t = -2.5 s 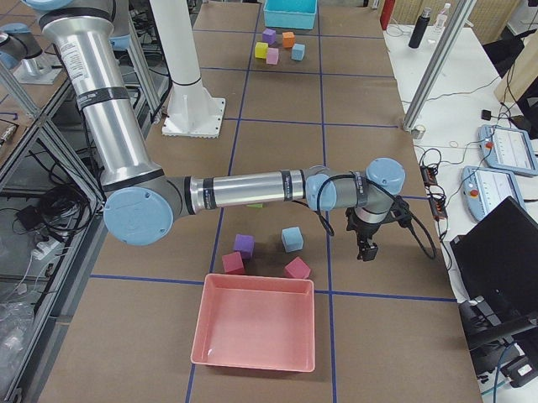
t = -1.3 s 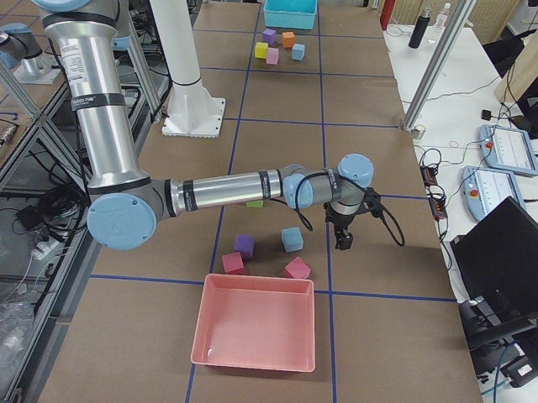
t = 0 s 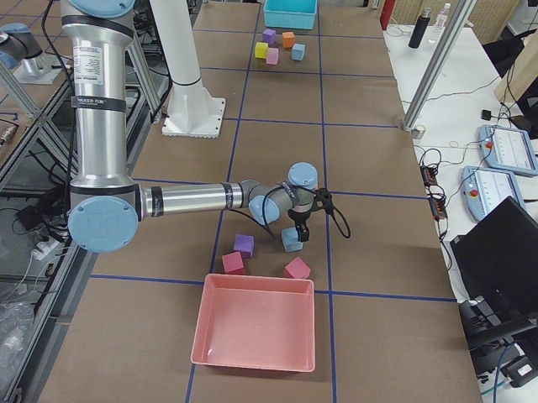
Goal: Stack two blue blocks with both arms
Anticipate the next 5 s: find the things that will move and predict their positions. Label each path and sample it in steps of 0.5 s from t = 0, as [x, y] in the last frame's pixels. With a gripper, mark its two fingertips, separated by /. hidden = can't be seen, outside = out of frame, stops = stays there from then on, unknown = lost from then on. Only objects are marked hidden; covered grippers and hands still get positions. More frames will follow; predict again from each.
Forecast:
light blue block: [292, 239] [292, 239] [292, 239] [292, 239] [292, 239] [292, 239] [292, 239] [293, 231] [298, 198] [303, 164] [305, 135]
robot's right gripper: [294, 218]/[301, 239] [293, 216]/[300, 237] [287, 222]/[295, 243] [289, 225]/[298, 246] [294, 230]/[302, 250] [294, 228]/[301, 249] [294, 228]/[300, 248] [295, 233]/[299, 248] [297, 226]/[301, 239] [314, 180]/[317, 193] [309, 128]/[309, 139]

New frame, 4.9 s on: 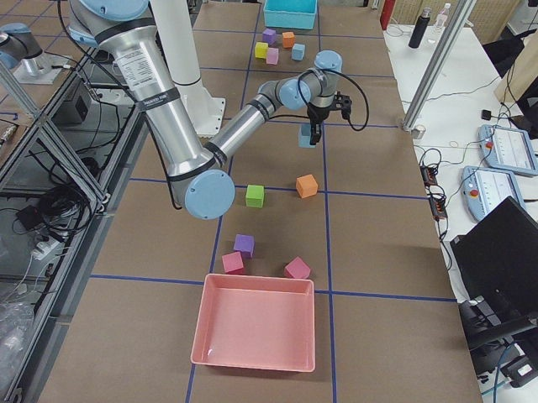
light blue block: [307, 136] [293, 127] [284, 120] stops
robot's left gripper: outside outside [311, 5]/[310, 11] [309, 25]/[309, 33] [310, 33]/[308, 41] [308, 36]/[307, 45] [306, 41]/[304, 49] [306, 44]/[304, 52] [305, 46]/[302, 54] [302, 49]/[300, 56] [301, 52]/[299, 57]
robot's right gripper: [312, 133]/[312, 144] [293, 117]/[292, 126] [289, 119]/[288, 127] [288, 115]/[287, 123] [288, 116]/[287, 124] [289, 111]/[287, 123] [298, 105]/[296, 119] [303, 107]/[303, 122] [307, 112]/[308, 128] [310, 116]/[311, 131] [327, 130]/[330, 148]

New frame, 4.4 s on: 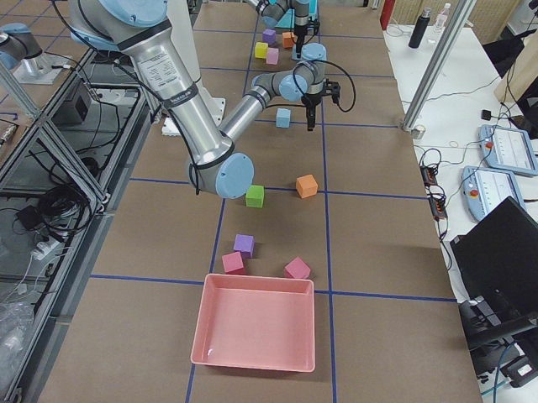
light blue block: [298, 52] [297, 56] [296, 60] [295, 63] [284, 81] [280, 95] [283, 103] [284, 105] stops
robot's left gripper: [303, 48]/[300, 56] [301, 51]/[300, 57] [301, 52]/[300, 57] [299, 59]/[299, 65] [284, 81]/[285, 87] [280, 93]/[281, 100] [284, 101]/[284, 109] [287, 103]/[286, 111] [287, 104]/[287, 112] [288, 99]/[287, 111] [303, 71]/[301, 80]
robot's right gripper: [309, 115]/[310, 130] [319, 123]/[321, 139] [346, 159]/[353, 179] [361, 203]/[372, 228] [350, 239]/[361, 267] [337, 258]/[347, 288] stops

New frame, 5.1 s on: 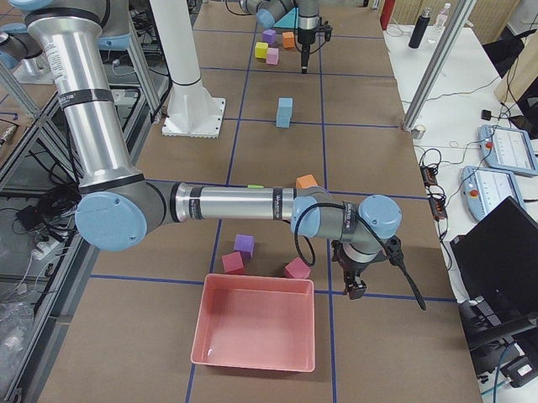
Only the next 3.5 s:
robot's left gripper: [306, 63]/[304, 72] [322, 10]/[318, 18] outside outside outside outside stops
robot's right gripper: [336, 261]/[346, 292] [336, 259]/[347, 290] [331, 256]/[342, 286] [327, 255]/[338, 286] [325, 256]/[336, 286] [326, 256]/[336, 286] [328, 258]/[337, 289] [325, 261]/[333, 292]

